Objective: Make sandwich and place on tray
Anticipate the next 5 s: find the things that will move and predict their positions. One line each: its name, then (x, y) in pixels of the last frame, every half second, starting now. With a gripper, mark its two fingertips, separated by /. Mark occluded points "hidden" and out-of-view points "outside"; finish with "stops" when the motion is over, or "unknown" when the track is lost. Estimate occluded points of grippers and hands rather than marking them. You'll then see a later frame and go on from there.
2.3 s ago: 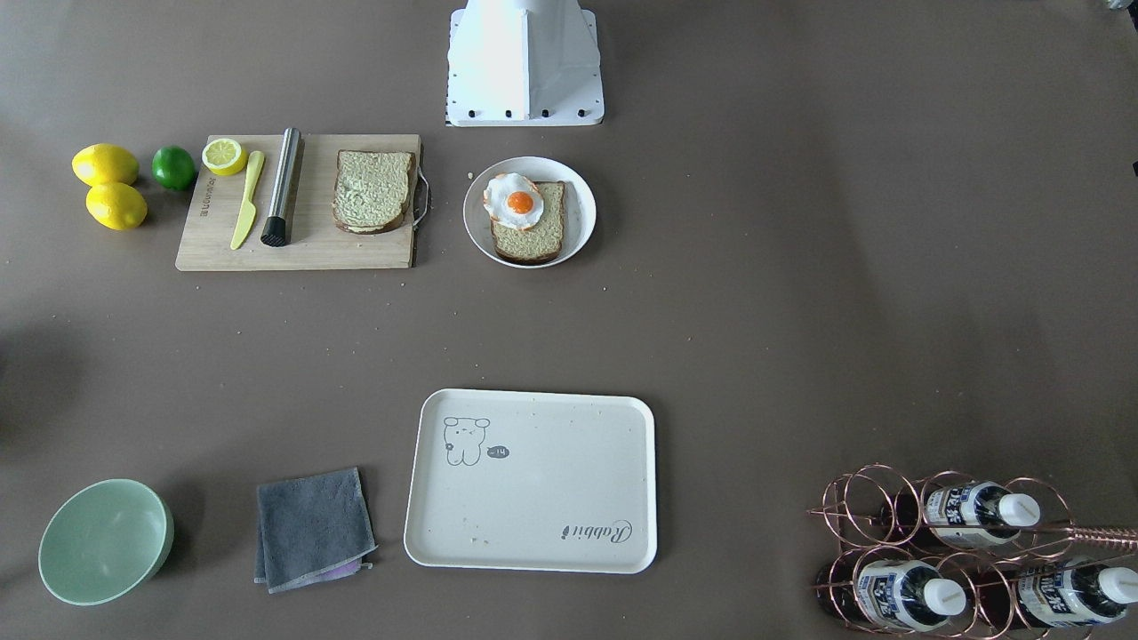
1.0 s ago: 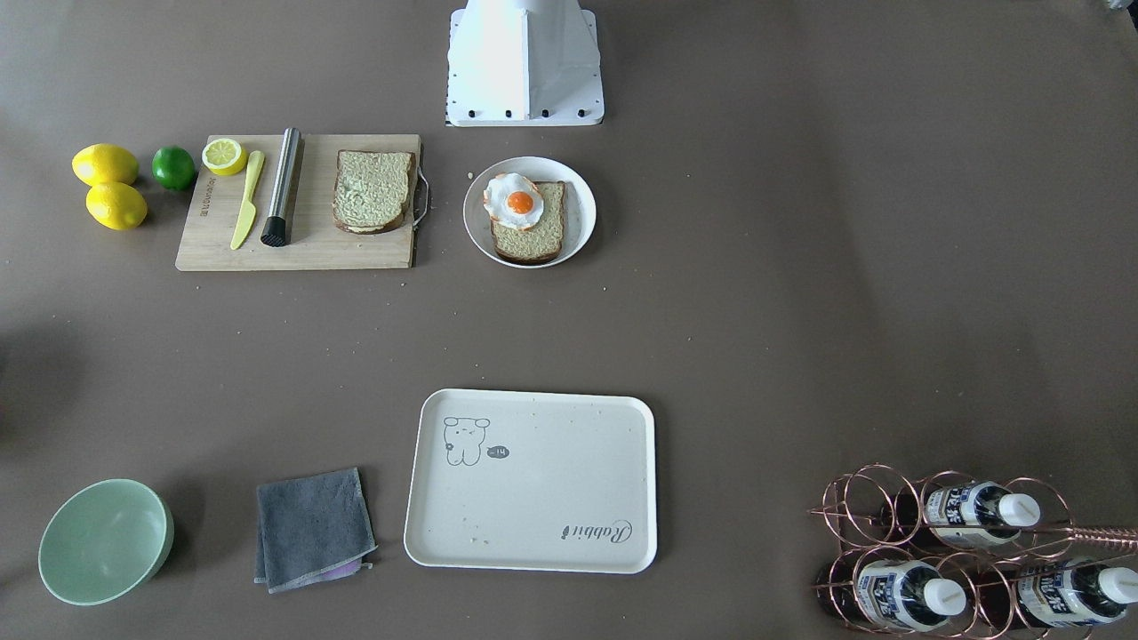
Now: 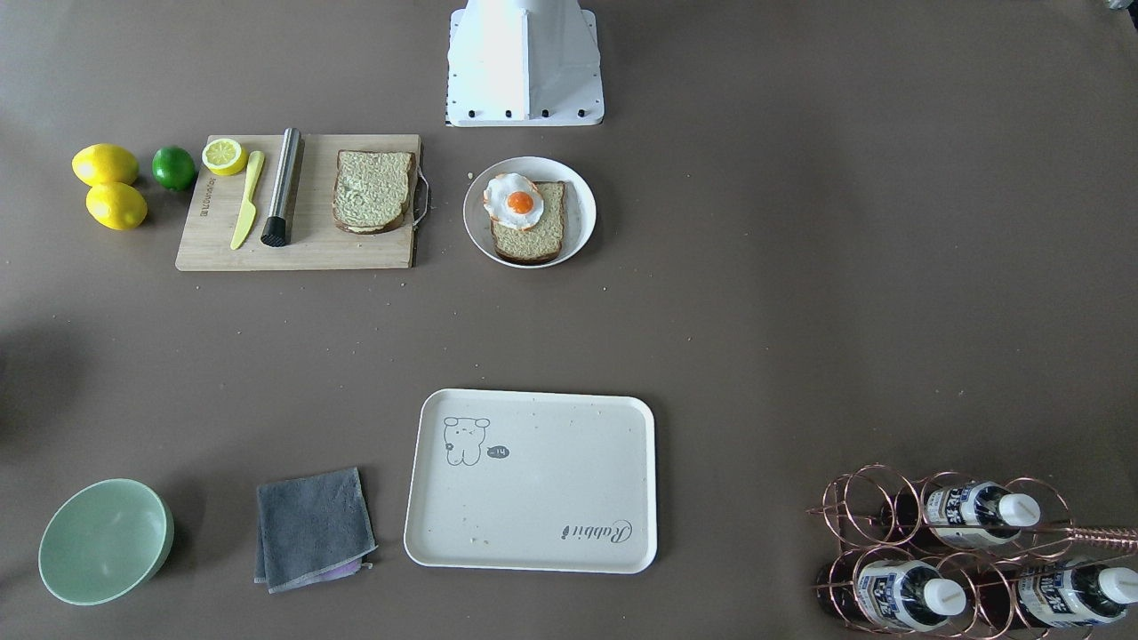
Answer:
robot's left gripper: outside outside/(1136, 252) (1038, 314)/(967, 281) (880, 306)/(817, 284) (739, 289)/(680, 274) (716, 283)/(659, 268) stops
robot's right gripper: outside outside outside (119, 232)/(50, 244) (270, 199)/(211, 204) (344, 167)/(292, 172) (355, 156)/(311, 163) (356, 167)/(318, 173) (359, 163)/(325, 170) (361, 160)/(331, 167) (353, 164)/(343, 166)

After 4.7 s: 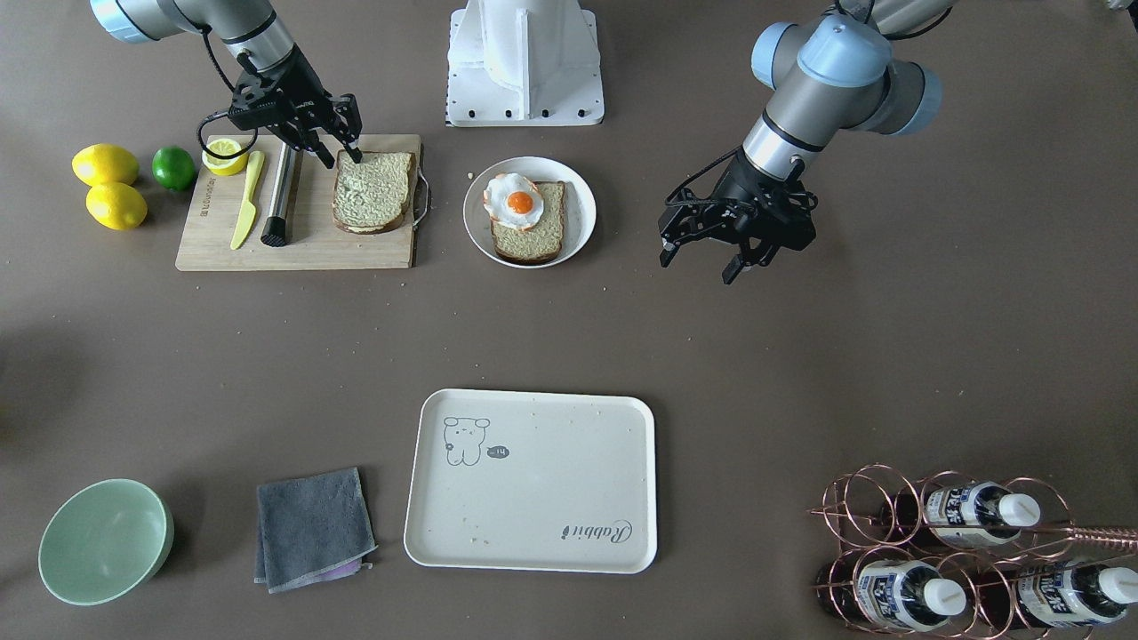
plain bread slice: (373, 190) (377, 188) (393, 187) (445, 187) (498, 187) (533, 188) (531, 194) stops
robot's left gripper: (717, 284)/(659, 269) (717, 284)/(659, 269) (717, 284)/(659, 269) (716, 282)/(657, 266) (717, 281)/(659, 265) (719, 280)/(661, 264) (718, 279)/(660, 263) (716, 279)/(658, 263) (700, 268)/(643, 252) (665, 242)/(611, 227) (641, 223)/(590, 210)
robot's right gripper: (361, 161)/(333, 166) (351, 164)/(347, 165) (353, 150)/(349, 151) (400, 143)/(397, 144) (484, 142)/(481, 143) (508, 155)/(505, 156) (502, 164)/(499, 165) (504, 167)/(483, 172) (435, 216)/(378, 223) (257, 278)/(181, 286) (0, 266)/outside

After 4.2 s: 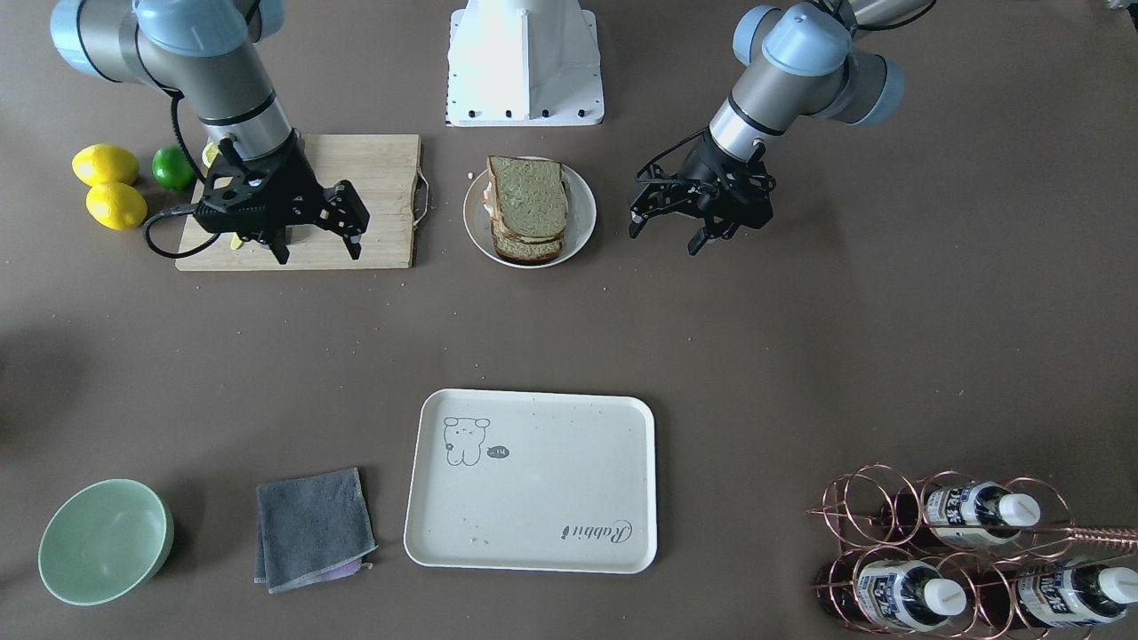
plain bread slice: (528, 199) (528, 199) (528, 199) (528, 199) (529, 192) (530, 185) (533, 222) (536, 275) (539, 330) (541, 390) (542, 448)
round white plate: (528, 212) (528, 212) (528, 212) (528, 211) (526, 208) (523, 205) (526, 244) (529, 299) (532, 356) (534, 417) (535, 476)
brown-crusted bread slice: (528, 220) (528, 220) (528, 220) (528, 220) (525, 216) (522, 213) (523, 253) (526, 310) (528, 369) (529, 431) (530, 491)
fried egg: (514, 199) (514, 199) (514, 199) (514, 199) (512, 194) (511, 190) (512, 227) (514, 280) (516, 335) (516, 394) (516, 450)
robot's left gripper: (684, 256)/(629, 241) (651, 231)/(599, 217) (632, 216)/(583, 204) (601, 207)/(573, 200) (593, 208)/(576, 205) (585, 212)/(581, 212) (582, 231)/(581, 230) (598, 286)/(596, 286) (603, 367)/(601, 367) (602, 441)/(600, 441) (609, 468)/(606, 468)
robot's right gripper: (359, 254)/(293, 259) (124, 283)/(36, 296) outside outside outside outside outside outside stops

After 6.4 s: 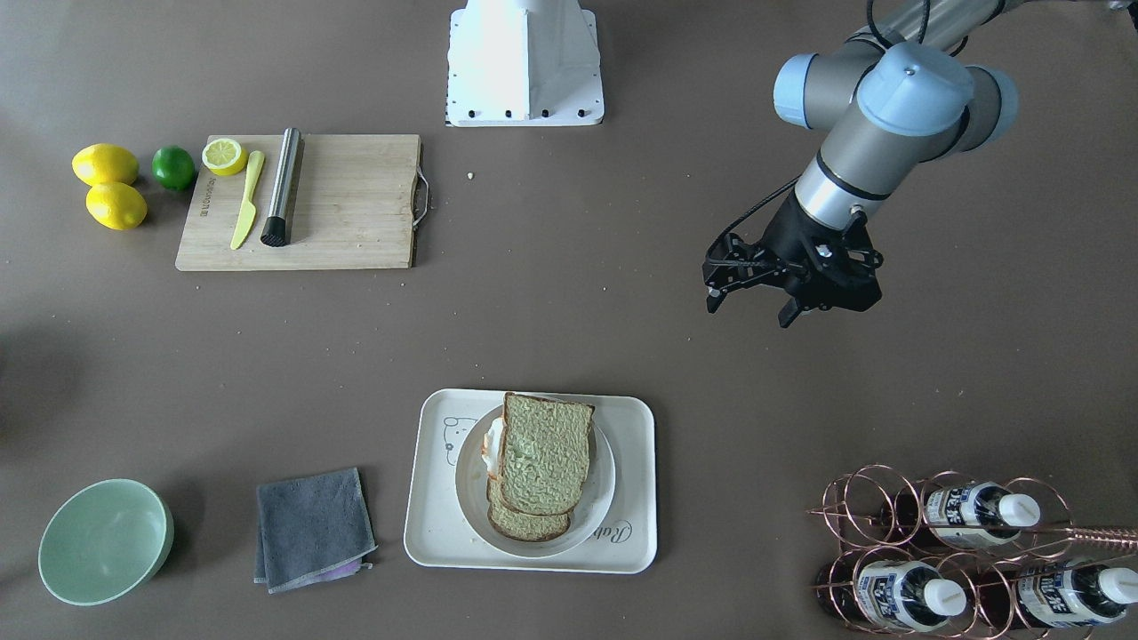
robot's left gripper: (768, 329)/(702, 315) (967, 292)/(896, 277) outside/(1092, 231) outside outside outside stops

